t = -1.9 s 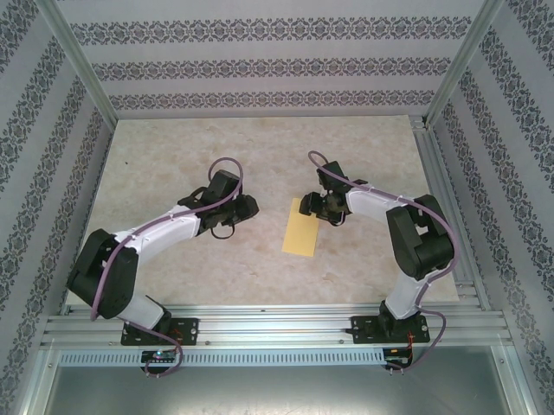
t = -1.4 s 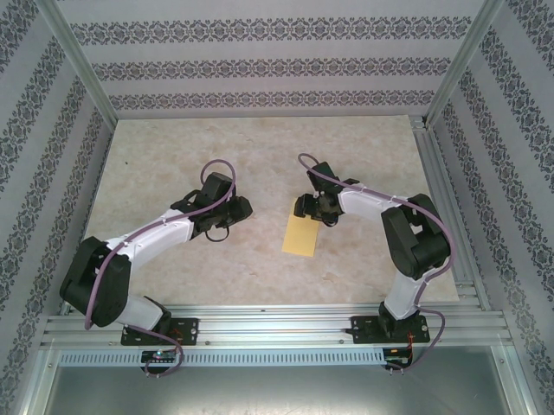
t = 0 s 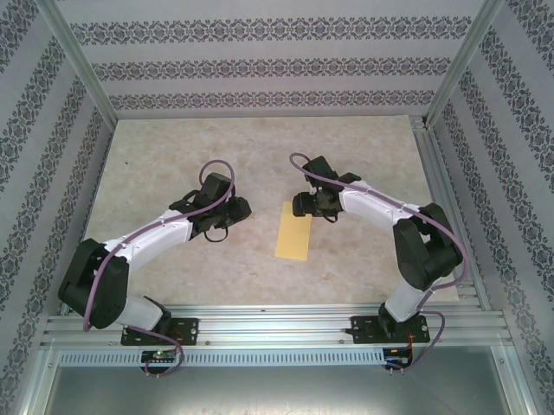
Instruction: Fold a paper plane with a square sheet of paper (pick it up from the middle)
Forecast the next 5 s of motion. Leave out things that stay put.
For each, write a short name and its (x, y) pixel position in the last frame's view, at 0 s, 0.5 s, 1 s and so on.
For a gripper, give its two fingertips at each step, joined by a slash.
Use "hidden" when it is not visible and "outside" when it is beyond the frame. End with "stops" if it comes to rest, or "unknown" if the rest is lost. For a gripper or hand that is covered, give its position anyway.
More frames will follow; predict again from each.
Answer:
robot's left gripper: (238, 215)/(246, 211) (226, 217)/(234, 212) (217, 220)/(225, 214) stops
robot's right gripper: (298, 211)/(317, 211) (290, 242)/(302, 228) (286, 266)/(293, 248) (282, 263)/(290, 245) (283, 255)/(289, 242) (282, 249)/(288, 239) (282, 259)/(290, 245) (286, 253)/(291, 244) (286, 248)/(289, 243) (282, 254)/(290, 242) (285, 253)/(289, 247)

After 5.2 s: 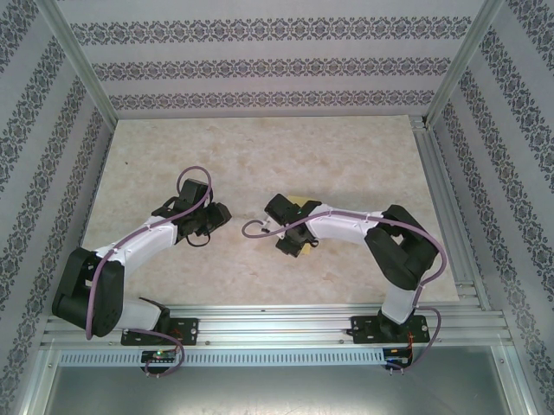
robot's left gripper: (219, 223)/(227, 217) (232, 223)/(241, 217) (262, 228)/(272, 223) (259, 227)/(269, 223) (254, 225)/(263, 221) (231, 223)/(240, 217) stops
robot's right gripper: (288, 248)/(290, 245) (297, 227)/(307, 223) (302, 224)/(314, 227) (296, 223)/(308, 226) (298, 219)/(312, 218) (274, 247)/(289, 239) (272, 255)/(285, 248) (277, 252)/(284, 248) stops

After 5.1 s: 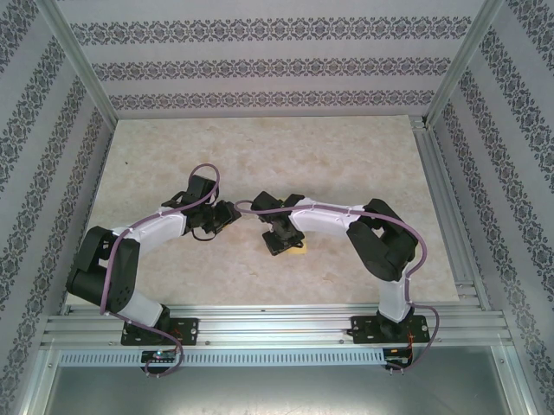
robot's left gripper: (230, 223)/(238, 217) (230, 223)/(238, 217) (230, 223)/(238, 217) (230, 223)/(238, 217) (231, 223)/(240, 217) (246, 219)/(255, 213) (245, 219)/(254, 213) (245, 219)/(254, 213) (244, 219)/(253, 213) stops
robot's right gripper: (276, 250)/(284, 246) (279, 249)/(287, 246) (279, 246)/(287, 244) (279, 247)/(287, 245) (281, 245)/(287, 243) (287, 241)/(295, 240) (279, 250)/(292, 245) (284, 250)/(294, 246) (279, 248)/(294, 242) stops

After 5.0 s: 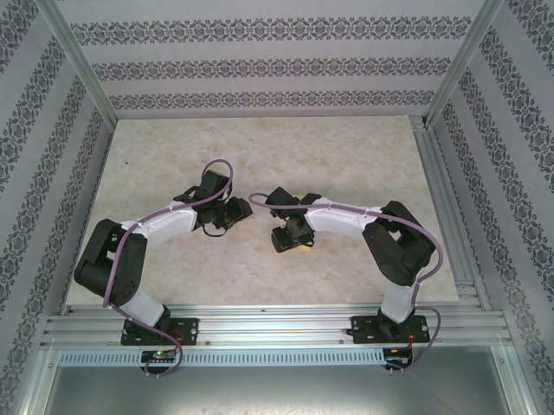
robot's left gripper: (241, 220)/(249, 214) (240, 220)/(249, 215) (240, 220)/(249, 215) (240, 221)/(249, 215) (240, 221)/(249, 215) (240, 221)/(249, 215) (241, 219)/(250, 213) (241, 220)/(250, 214) (252, 218)/(261, 212) (273, 222)/(280, 217) (278, 221)/(284, 217)
robot's right gripper: (281, 247)/(293, 243) (281, 246)/(295, 242) (281, 250)/(293, 244) (283, 246)/(293, 242) (283, 242)/(292, 241) (282, 241)/(291, 240) (285, 241)/(293, 241) (286, 240)/(294, 240) (286, 239)/(294, 240) (289, 236)/(295, 236) (292, 233)/(301, 234)

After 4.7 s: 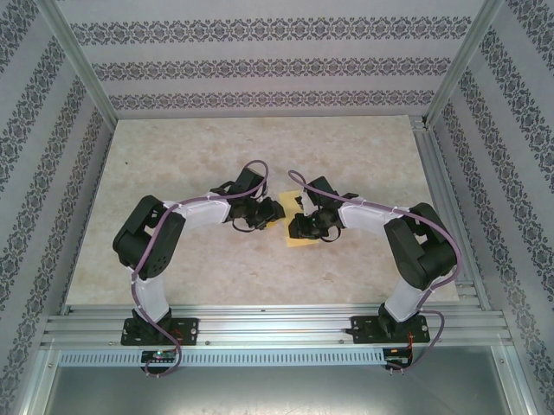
robot's left gripper: (276, 223)/(283, 218) (277, 219)/(284, 215) (290, 208)/(295, 205) (289, 212)/(294, 210) (289, 213)/(294, 211) (289, 213)/(294, 211) (291, 213)/(296, 211) stops
robot's right gripper: (291, 236)/(295, 236) (296, 231)/(308, 233) (297, 238)/(308, 244) (294, 243)/(305, 250) (294, 238)/(304, 246) (292, 233)/(303, 240) (287, 232)/(302, 232) (289, 242)/(302, 233) (300, 251)/(303, 235) (301, 256)/(300, 241) (299, 245)/(299, 234)

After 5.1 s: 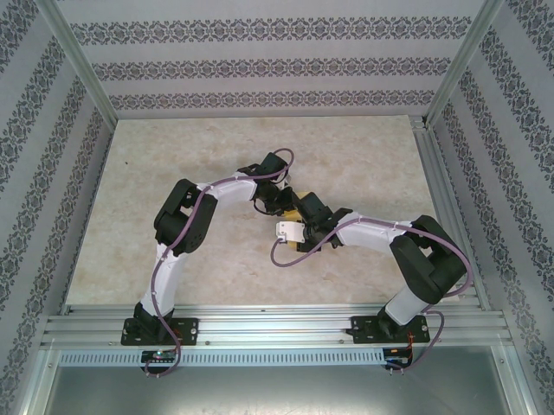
robot's left gripper: (293, 213)/(298, 211) (294, 212)/(299, 210) (295, 211)/(300, 209) (295, 209)/(301, 206) (281, 215)/(290, 209) (289, 223)/(297, 214) (285, 230)/(295, 217) (287, 229)/(296, 216) (291, 226)/(296, 219) stops
robot's right gripper: (299, 245)/(299, 233) (298, 245)/(299, 235) (299, 240)/(300, 237) (300, 239)/(300, 239) (303, 231)/(303, 231) (302, 232)/(302, 231) (302, 232)/(303, 232) (302, 232)/(302, 232) (302, 237)/(304, 230) (299, 244)/(302, 233) (294, 247)/(297, 233)

